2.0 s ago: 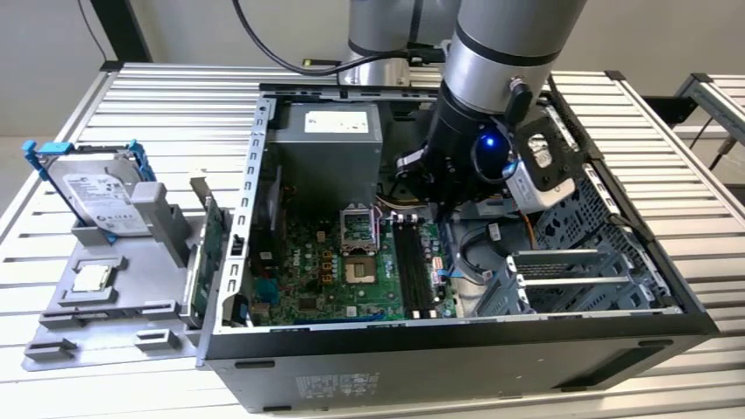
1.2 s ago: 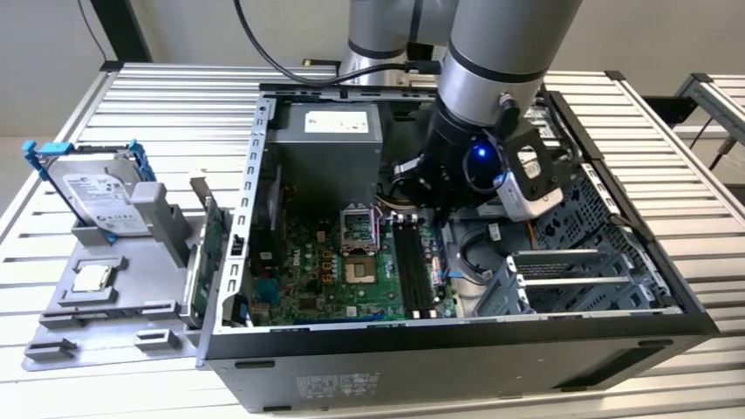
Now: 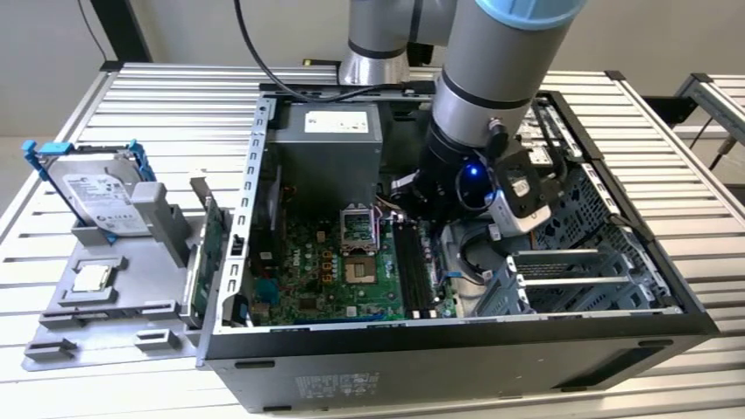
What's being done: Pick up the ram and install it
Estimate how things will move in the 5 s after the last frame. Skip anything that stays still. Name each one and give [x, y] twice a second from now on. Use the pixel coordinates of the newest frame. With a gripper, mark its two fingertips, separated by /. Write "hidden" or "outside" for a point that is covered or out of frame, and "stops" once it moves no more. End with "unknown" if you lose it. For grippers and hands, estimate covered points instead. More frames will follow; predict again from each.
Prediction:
RAM stick: [435, 247] [433, 250] [431, 254] [429, 256] [428, 259] stops
gripper: [433, 232]/[433, 232] [432, 236]/[432, 236] [430, 241]/[430, 241] [429, 244]/[429, 244] stops

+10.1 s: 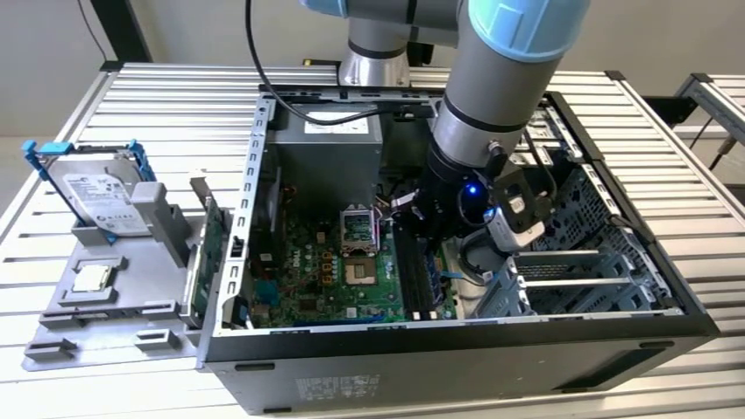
gripper: [429, 249]/[429, 249] [428, 249]/[428, 249] [428, 250]/[428, 250] [428, 250]/[428, 250] [428, 251]/[428, 251] [428, 251]/[428, 251] [427, 251]/[427, 251] [427, 251]/[427, 251] [426, 253]/[426, 253] [426, 254]/[426, 254] [459, 247]/[397, 250]

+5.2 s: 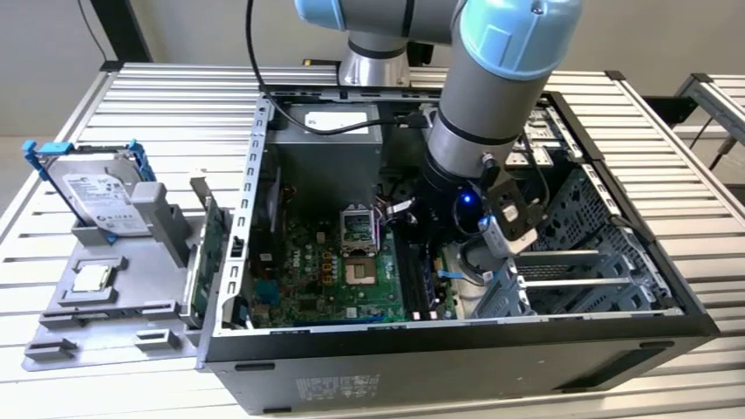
gripper: [459, 246]/[397, 249] [463, 236]/[399, 239] [467, 227]/[401, 230] [432, 234]/[432, 234] stops

